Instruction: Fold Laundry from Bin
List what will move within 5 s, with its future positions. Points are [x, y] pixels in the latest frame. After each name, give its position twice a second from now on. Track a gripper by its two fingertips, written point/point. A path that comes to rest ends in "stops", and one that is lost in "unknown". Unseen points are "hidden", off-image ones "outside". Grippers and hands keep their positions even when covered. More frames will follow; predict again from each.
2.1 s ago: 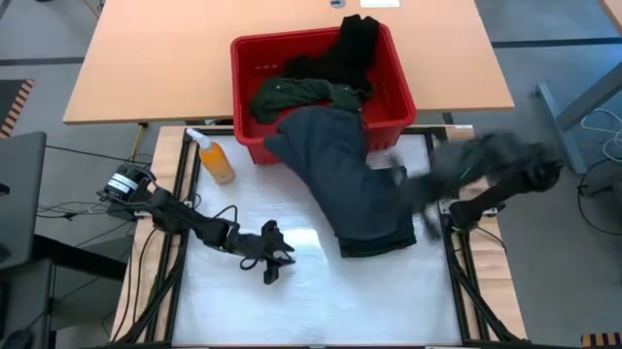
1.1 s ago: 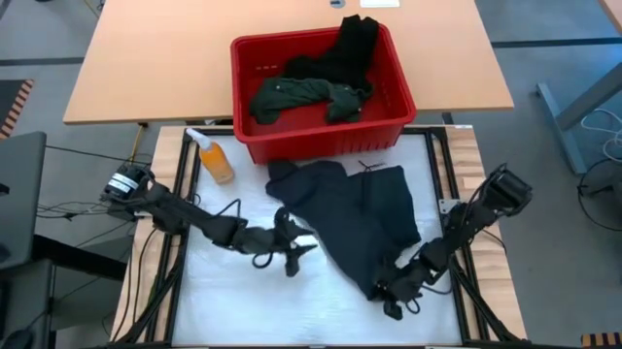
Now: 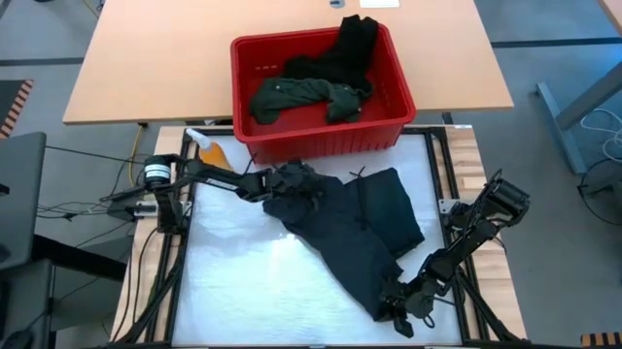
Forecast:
dark navy shorts: [340, 236] [340, 237] [335, 243] [327, 253] [318, 264] [317, 264] [317, 264] [316, 265] [316, 266] [316, 271] [307, 291]
robot's left gripper: [321, 177]/[328, 190] [322, 182]/[326, 191] [325, 194]/[326, 194] [288, 254]/[288, 254] [278, 268]/[278, 268] [277, 271]/[277, 271] [279, 271]/[279, 271] [279, 272]/[279, 272] [281, 266]/[281, 266] [264, 258]/[264, 258] [252, 285]/[252, 300]
robot's right gripper: [380, 322]/[380, 319] [379, 321]/[379, 318] [380, 307]/[380, 305] [389, 312]/[388, 306] [399, 303]/[401, 295] [382, 272]/[386, 264] [386, 273]/[394, 263] [378, 279]/[385, 269] [375, 285]/[375, 283] [378, 289]/[377, 287] [374, 313]/[373, 312]

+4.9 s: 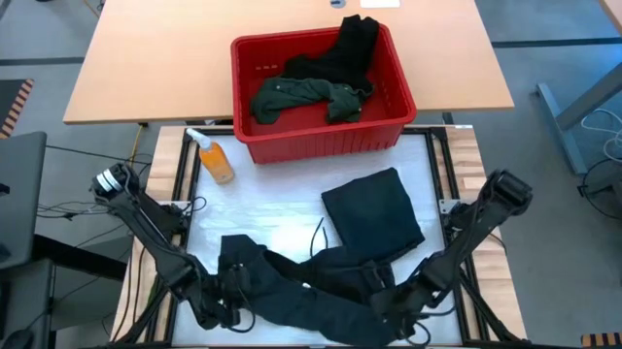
dark navy shorts: [307, 291] [307, 290] [309, 291] [307, 293] [307, 294] [307, 294] [309, 286] [305, 274] [300, 261] [296, 251] [295, 255]
robot's left gripper: [253, 285]/[254, 297] [248, 253]/[252, 267] [261, 252]/[264, 272] [269, 256]/[270, 273] [273, 265]/[272, 281] [275, 269]/[275, 274] [263, 258]/[262, 258] [226, 202]/[226, 202] [192, 220]/[192, 220] [252, 299]/[252, 299] [265, 303]/[265, 303]
robot's right gripper: [373, 313]/[373, 312] [373, 314]/[373, 313] [373, 314]/[373, 313] [374, 315]/[374, 314] [372, 313]/[371, 311] [371, 313]/[371, 311] [373, 304]/[373, 302] [359, 214]/[359, 213] [357, 188]/[357, 186] [367, 268]/[367, 267] [331, 250]/[330, 249]

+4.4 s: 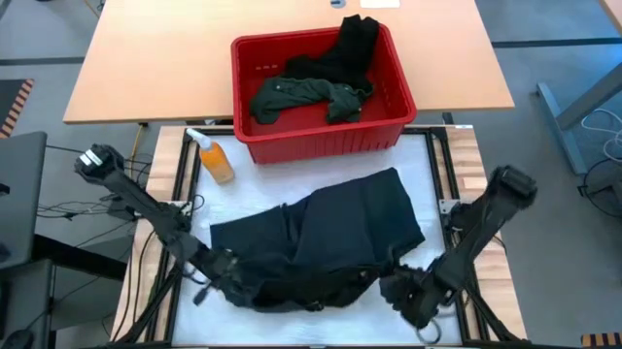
dark navy shorts: [296, 250] [295, 254] [293, 259] [292, 263] [293, 266] [294, 269] [289, 262] [281, 250] [276, 245] stops
robot's left gripper: [246, 296]/[246, 296] [265, 302]/[265, 302] [241, 323]/[241, 323] [240, 311]/[239, 314] [212, 328]/[210, 336] [250, 267]/[250, 277] [257, 254]/[260, 262] [244, 222]/[248, 230] [247, 222]/[250, 231] [248, 252]/[250, 261] [249, 288]/[247, 298]
robot's right gripper: [369, 269]/[369, 267] [342, 251]/[341, 250] [342, 274]/[341, 272] [356, 304]/[356, 302] [360, 307]/[359, 304] [366, 318]/[363, 307] [393, 325]/[390, 308] [342, 271]/[340, 258] [299, 260]/[297, 251] [289, 285]/[289, 283] [298, 296]/[297, 295]

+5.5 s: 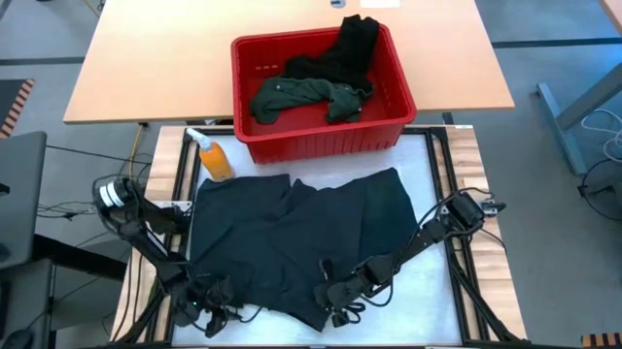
robot's left gripper: [244, 308]/[243, 318] [241, 291]/[239, 301] [271, 278]/[269, 290] [331, 294]/[329, 306] [351, 313]/[349, 325] [344, 312]/[342, 323] [346, 309]/[342, 327] [346, 305]/[343, 328] [336, 297]/[336, 320] [332, 298]/[333, 320] [339, 300]/[342, 321]
robot's right gripper: [311, 300]/[311, 299] [320, 296]/[320, 295] [332, 257]/[332, 254] [367, 227]/[366, 218] [375, 220]/[366, 210] [371, 216]/[362, 206] [372, 223]/[364, 212] [372, 218]/[363, 207] [368, 225]/[357, 216] [356, 231]/[348, 222] [351, 222]/[349, 220]

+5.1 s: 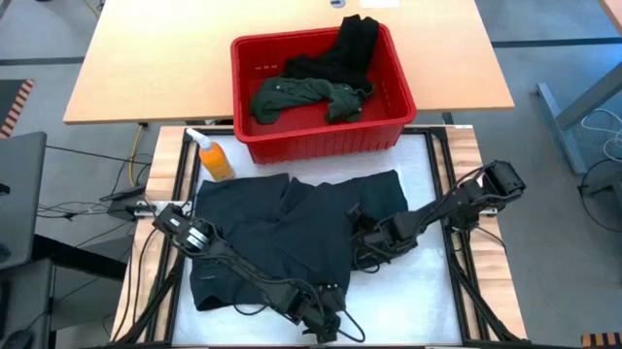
dark navy shorts: [272, 247] [268, 242] [267, 241] [266, 240] [267, 242] [261, 251] [245, 258] [240, 257] stops
robot's left gripper: [336, 295]/[339, 316] [327, 292]/[330, 308] [327, 301]/[327, 301] [319, 295]/[319, 295] [305, 282]/[305, 282] [284, 304]/[284, 304] [242, 305]/[242, 305] [210, 291]/[210, 292] [195, 287]/[202, 294] [166, 298]/[174, 308] [222, 268]/[227, 278]
robot's right gripper: [351, 220]/[350, 219] [351, 218]/[351, 218] [351, 218]/[351, 218] [351, 220]/[351, 219] [362, 195]/[361, 195] [325, 207]/[325, 207] [253, 192]/[253, 192] [225, 187]/[224, 185] [236, 196]/[232, 186] [283, 234]/[278, 222] [253, 279]/[253, 279]

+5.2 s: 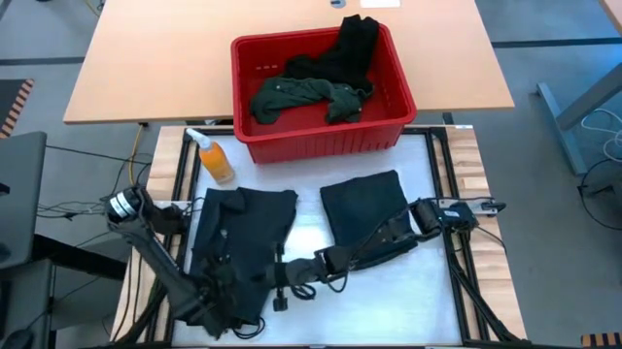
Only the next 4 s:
dark navy shorts: [238, 256] [241, 259] [267, 262] [277, 263] stops
robot's left gripper: [226, 254]/[230, 262] [229, 251]/[232, 257] [247, 247]/[249, 252] [268, 228]/[269, 233] [236, 212]/[239, 216] [229, 216]/[232, 220] [273, 269]/[274, 275] stops
robot's right gripper: [250, 279]/[250, 279] [258, 293]/[258, 292] [307, 294]/[307, 294] [305, 300]/[305, 300] [307, 305]/[307, 304] [306, 306]/[306, 305] [310, 329]/[307, 324] [318, 323]/[307, 308] [319, 330]/[306, 318]

